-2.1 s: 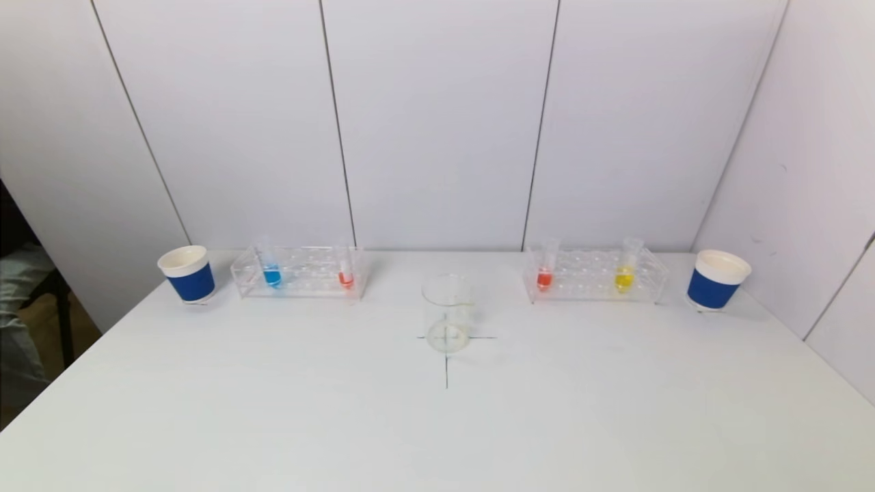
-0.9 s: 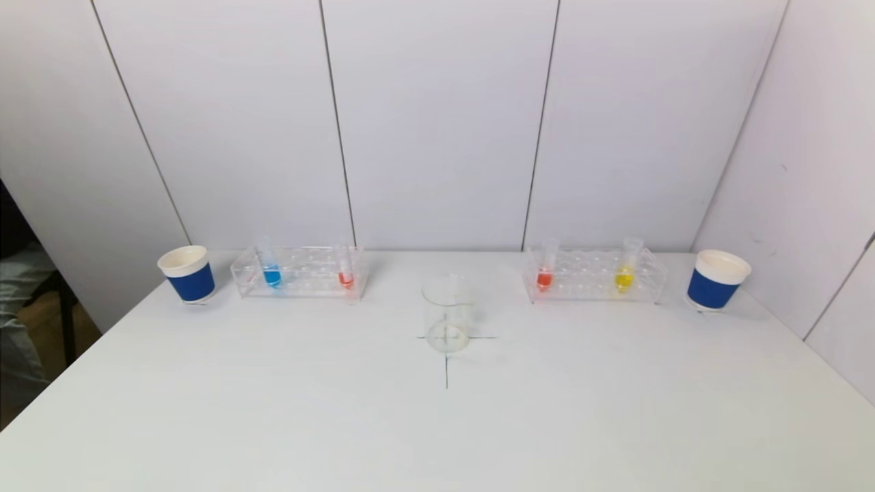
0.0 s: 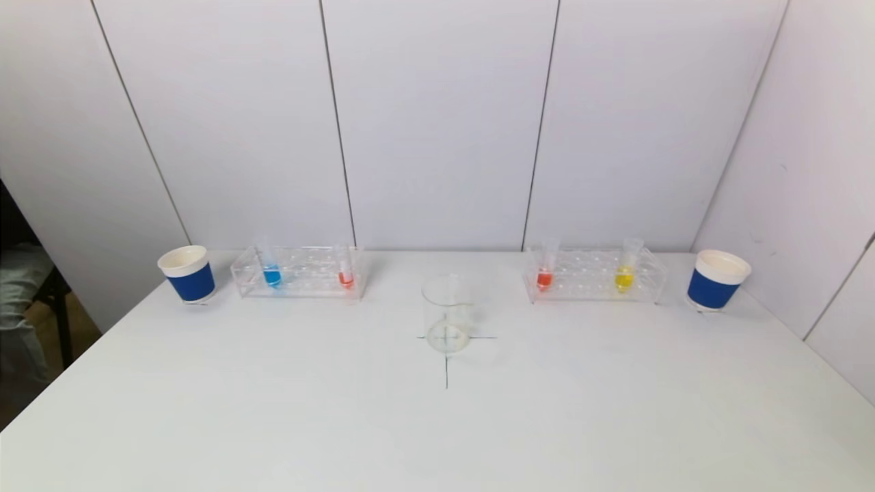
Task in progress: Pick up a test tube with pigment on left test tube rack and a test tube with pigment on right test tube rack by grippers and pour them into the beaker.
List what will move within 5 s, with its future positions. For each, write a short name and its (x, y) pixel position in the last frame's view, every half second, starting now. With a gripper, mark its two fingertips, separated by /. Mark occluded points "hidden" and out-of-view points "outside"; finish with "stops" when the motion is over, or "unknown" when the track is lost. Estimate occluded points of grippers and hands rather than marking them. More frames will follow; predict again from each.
robot's right gripper: outside (786, 282)/outside (701, 283)/(776, 286) (659, 286)/(725, 291) (641, 277)/(702, 281) (632, 267)/(690, 273) (625, 264)/(682, 269) (621, 257)/(677, 262) (619, 247)/(674, 253) (615, 243)/(668, 248) (614, 242)/(667, 247)

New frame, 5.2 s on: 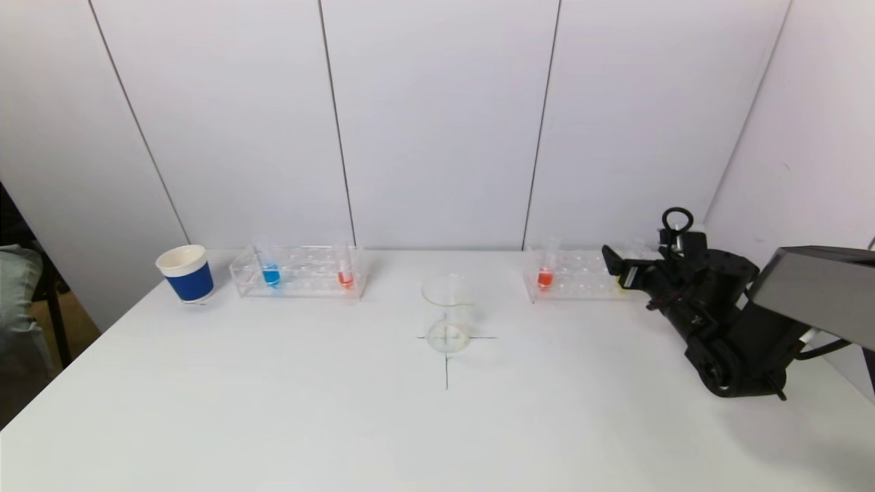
test tube with yellow pigment: (629, 265) (629, 265) (629, 265) (629, 265) (629, 265) (629, 265) (629, 265) (629, 265) (630, 262) (642, 231) (648, 194)
robot's right gripper: (613, 243)/(666, 248) (611, 244)/(663, 249) (609, 242)/(661, 246) (606, 242)/(658, 245) (605, 242)/(657, 246) (607, 242)/(655, 246) (624, 244)/(638, 245) (624, 243)/(638, 244) (626, 240)/(640, 241) (638, 211)/(653, 212) (646, 173)/(662, 173)

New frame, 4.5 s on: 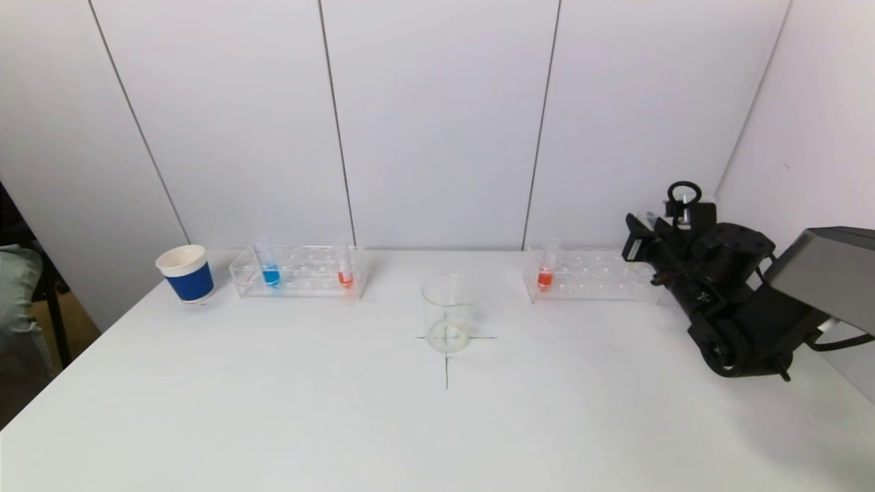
test tube with yellow pigment: (641, 234) (648, 196) (641, 148) (604, 148) (556, 165) (518, 182) (496, 199) (477, 210) (472, 213) stops
robot's right gripper: (637, 214)/(652, 214) (645, 176)/(661, 176) (639, 119)/(657, 117) (582, 108)/(600, 102) (528, 131)/(544, 121) (499, 163)/(512, 150) (479, 181)/(489, 167) (455, 202)/(463, 187) (452, 208)/(459, 193) (451, 209)/(458, 194) (449, 214)/(455, 199)

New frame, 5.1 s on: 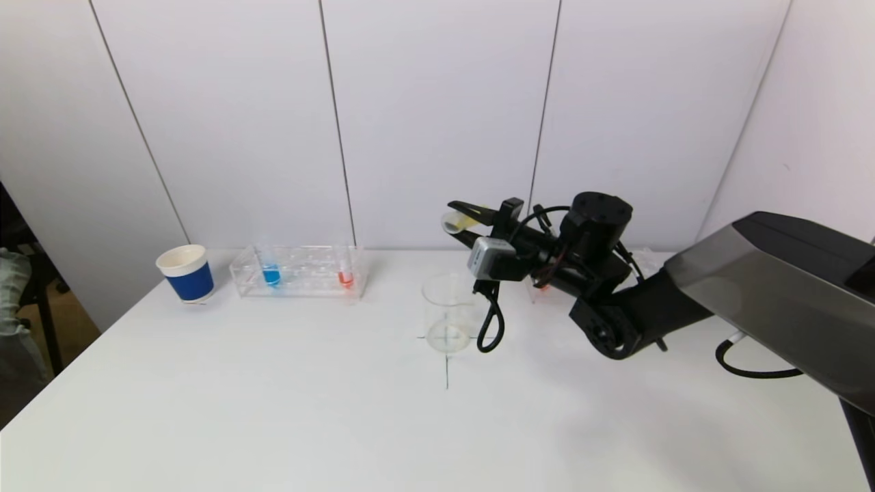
test tube with yellow pigment: (466, 217) (464, 218) (466, 222) (471, 227) (475, 232) (476, 232) (476, 232) (476, 235) (474, 232) stops
robot's right gripper: (449, 215)/(455, 200) (445, 218)/(450, 203) (447, 219)/(452, 204) (457, 225)/(461, 210) (459, 232)/(463, 218) stops

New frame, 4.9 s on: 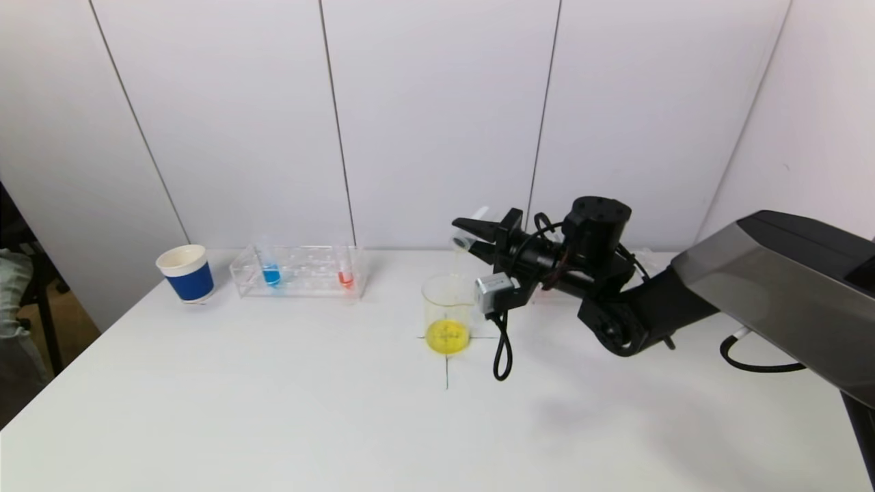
test tube with yellow pigment: (470, 228) (470, 228) (475, 209) (521, 147) (585, 111) (646, 118) (708, 130) (751, 139) (764, 156) (761, 175) (755, 195)
robot's right gripper: (458, 230)/(458, 217) (458, 230)/(458, 217) (461, 205)/(465, 191) (507, 120)/(522, 104) (570, 79)/(592, 70) (644, 82)/(666, 80) (702, 99)/(724, 99) (747, 104)/(769, 106) (760, 127)/(781, 129) (751, 148)/(770, 150) (748, 178)/(766, 181)

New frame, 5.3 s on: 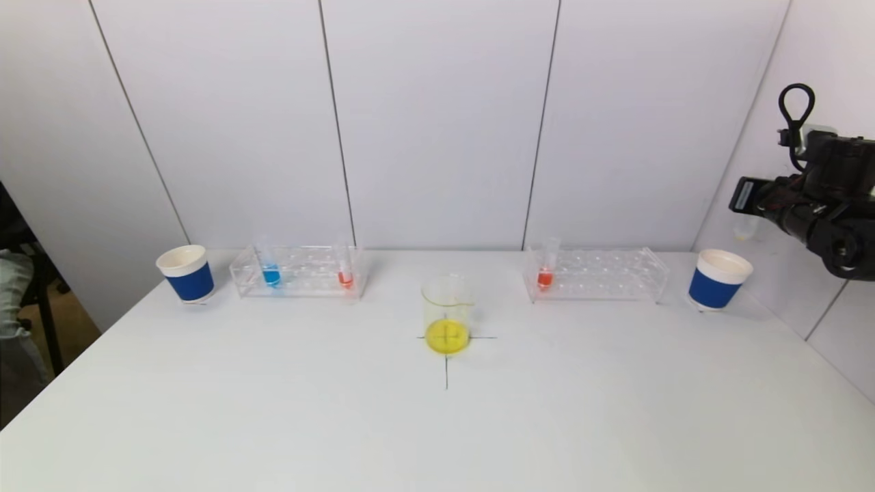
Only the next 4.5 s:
test tube with yellow pigment: (752, 205) (742, 225) (737, 238) (733, 243) (731, 246) (730, 249) (730, 249) (728, 254) (725, 264) (725, 265)
robot's right gripper: (748, 182)/(766, 184) (736, 203)/(753, 206) (731, 214)/(747, 216) (729, 220)/(745, 223) (728, 221)/(744, 224) (728, 223)/(744, 225) (728, 223)/(745, 226) (719, 221)/(755, 228) (707, 218)/(769, 230) (708, 218)/(770, 230)

